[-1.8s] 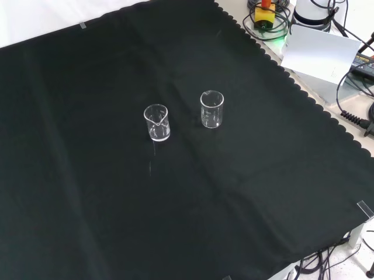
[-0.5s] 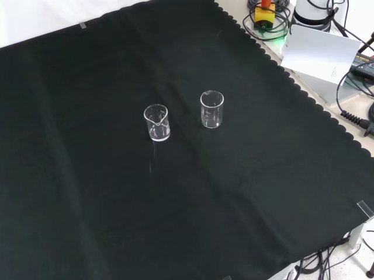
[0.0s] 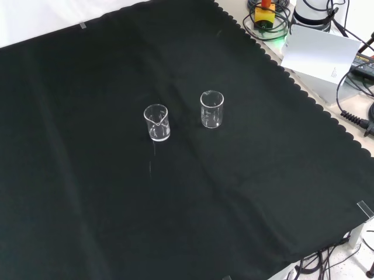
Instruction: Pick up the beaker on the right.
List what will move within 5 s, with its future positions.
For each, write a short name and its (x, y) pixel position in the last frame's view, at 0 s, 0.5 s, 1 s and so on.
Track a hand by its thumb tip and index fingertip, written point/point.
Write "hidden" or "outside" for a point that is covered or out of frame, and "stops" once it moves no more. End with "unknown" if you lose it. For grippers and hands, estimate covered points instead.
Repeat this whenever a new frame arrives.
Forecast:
white robot hand: outside (170, 22)/(130, 15) (164, 36)/(122, 30) (160, 56)/(118, 51) (164, 88)/(124, 90) (166, 95)/(125, 99) (170, 100)/(128, 105) (174, 104)/(132, 111) (175, 108)/(134, 116) (174, 111)/(133, 120) (174, 115)/(135, 125)

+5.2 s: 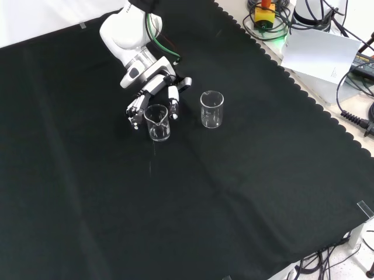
clear glass beaker: (157, 123) (158, 124) (157, 126) (156, 126) (156, 127) (156, 129) (157, 126) (154, 111) (152, 96) (159, 80) (173, 64)
white robot hand: (175, 117)/(136, 127) (174, 120)/(137, 129) (174, 121)/(136, 131) (173, 122)/(134, 130) (173, 124)/(133, 132) (173, 126)/(134, 135) (173, 125)/(143, 134) (171, 112)/(139, 118) (170, 98)/(135, 102) (177, 83)/(142, 85) (190, 67)/(155, 69)

